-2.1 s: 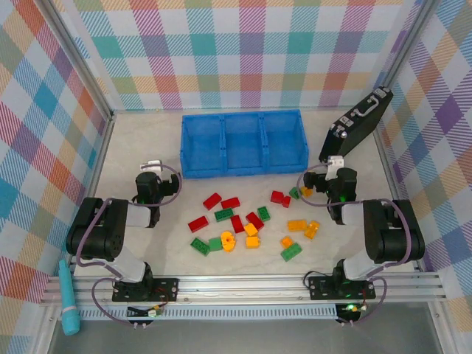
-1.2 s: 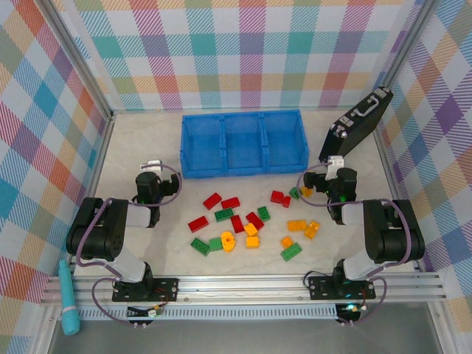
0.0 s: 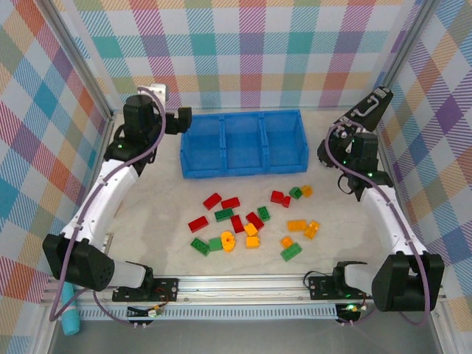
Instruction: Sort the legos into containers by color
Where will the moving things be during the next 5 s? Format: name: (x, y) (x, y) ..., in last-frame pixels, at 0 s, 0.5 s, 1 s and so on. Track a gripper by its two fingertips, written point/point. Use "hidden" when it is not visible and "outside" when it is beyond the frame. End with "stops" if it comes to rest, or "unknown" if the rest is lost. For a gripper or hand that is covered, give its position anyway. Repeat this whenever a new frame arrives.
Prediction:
yellow rectangular lego brick: (311, 229) (311, 229) (311, 229) (311, 229) (311, 229) (314, 235) (313, 214) (305, 160) (293, 146) (280, 143) (274, 142)
robot's left gripper: (154, 106)/(184, 109) (159, 117)/(188, 123) (161, 119)/(190, 126) (161, 120)/(190, 127) (161, 122)/(189, 130) (161, 122)/(189, 130) (160, 122)/(189, 130) (158, 122)/(187, 130) (159, 124)/(188, 134) (161, 127)/(189, 138) (162, 126)/(190, 137)
robot's right gripper: (326, 146)/(349, 157) (319, 205)/(337, 226) (314, 218)/(328, 236) (310, 223)/(324, 237) (309, 223)/(324, 236) (314, 229)/(323, 237) (312, 215)/(319, 220) (305, 145)/(313, 147) (285, 132)/(293, 132) (278, 133)/(290, 131) (295, 145)/(311, 146)

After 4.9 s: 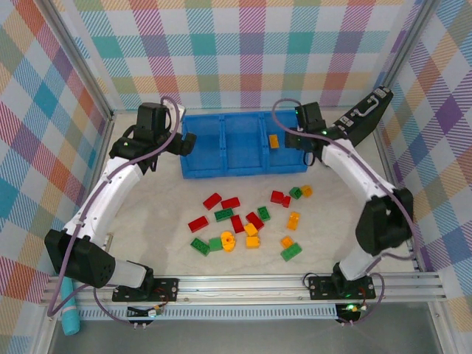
robot's right gripper: (291, 138)/(306, 139) (301, 181)/(318, 185) (305, 187)/(319, 197) (304, 188)/(317, 200) (304, 186)/(316, 198) (305, 189)/(316, 198) (307, 191)/(315, 197) (307, 165)/(316, 169) (290, 138)/(299, 139) (281, 143)/(291, 142) (276, 144)/(290, 142)

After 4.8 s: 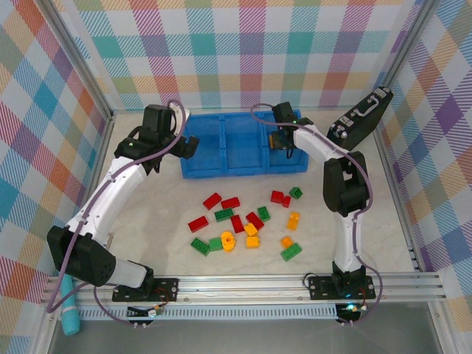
robot's right gripper: (279, 144)/(290, 142) (276, 146)/(291, 143) (278, 175)/(297, 177) (275, 190)/(290, 195) (271, 192)/(283, 196) (267, 192)/(277, 194) (268, 190)/(277, 191) (265, 189)/(279, 190) (263, 192)/(279, 193) (266, 194)/(276, 194) (249, 145)/(260, 142)

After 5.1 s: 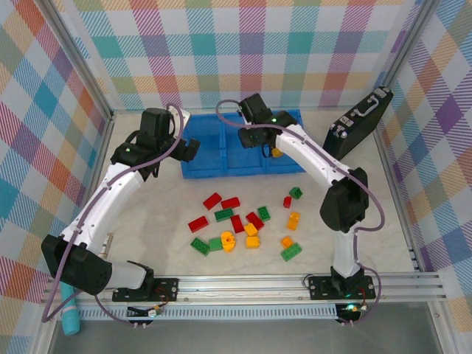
green rectangular lego brick: (201, 246) (201, 246) (201, 246) (201, 246) (201, 246) (200, 247) (198, 248) (197, 249) (197, 230) (199, 197) (201, 164)
robot's left gripper: (165, 130)/(193, 143) (157, 127)/(186, 138) (145, 128)/(175, 134) (148, 194)/(175, 185) (166, 248)/(190, 232) (181, 252)/(201, 235) (192, 251)/(205, 238) (193, 255)/(199, 249) (190, 200)/(197, 195) (191, 158)/(198, 155) (194, 149)/(200, 146)
robot's right gripper: (247, 138)/(257, 134) (241, 150)/(249, 144) (236, 148)/(248, 141) (236, 135)/(252, 126) (246, 144)/(262, 136) (250, 143)/(267, 136) (254, 144)/(271, 137) (257, 144)/(275, 138) (283, 164)/(301, 165) (285, 173)/(304, 177) (277, 195)/(295, 199)

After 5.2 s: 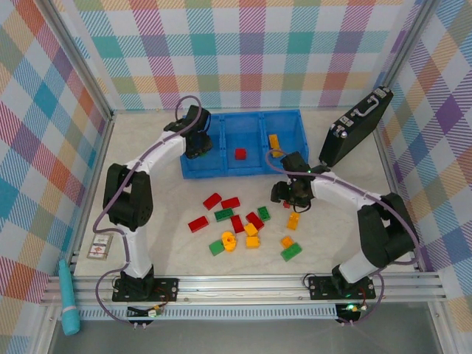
small red lego brick: (287, 201) (287, 201) hidden hidden hidden (245, 148) stops
red rectangular lego brick: (198, 224) (198, 224) (198, 224) (198, 224) (198, 224) (198, 224) (198, 224) (198, 224) (199, 222) (202, 215) (204, 210)
robot's left gripper: (197, 149)/(203, 146) (194, 141)/(208, 134) (175, 129)/(194, 123) (149, 142)/(173, 139) (146, 145)/(171, 144) (162, 183)/(184, 182) (181, 212)/(201, 214) (184, 217)/(203, 222) (187, 220)/(205, 226) (198, 219)/(203, 221) (207, 193)/(212, 195)
robot's right gripper: (276, 198)/(293, 202) (281, 203)/(292, 205) (281, 202)/(288, 203) (268, 170)/(275, 170) (244, 138)/(251, 136) (238, 146)/(247, 143) (236, 146)/(248, 141) (244, 136)/(260, 131) (263, 157)/(281, 153) (275, 169)/(293, 166) (284, 205)/(303, 209)

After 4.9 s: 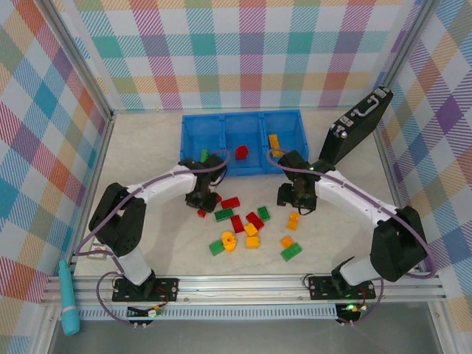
yellow rectangular lego brick: (294, 221) (294, 221) (294, 221) (294, 221) (296, 222) (292, 182) (288, 150) (280, 150) (278, 152) (277, 160) (277, 160)
small red lego brick: (243, 150) (243, 150) (243, 150) (250, 153) (251, 156) stops
red rectangular lego brick: (204, 210) hidden (241, 146) (235, 148) stops
robot's left gripper: (202, 207)/(206, 209) (228, 150)/(233, 151) (234, 138)/(238, 139) (233, 135)/(245, 139) (218, 115)/(233, 120) (191, 164)/(207, 171) (193, 182)/(208, 188) (198, 192)/(211, 199) (202, 196)/(214, 204) (206, 199)/(218, 207) (210, 202)/(216, 205)
robot's right gripper: (284, 202)/(303, 205) (283, 209)/(301, 214) (284, 214)/(302, 219) (285, 217)/(300, 222) (291, 219)/(299, 221) (287, 177)/(296, 178) (284, 145)/(292, 145) (277, 138)/(285, 137) (274, 140)/(284, 139) (273, 139)/(286, 137) (277, 124)/(292, 123)

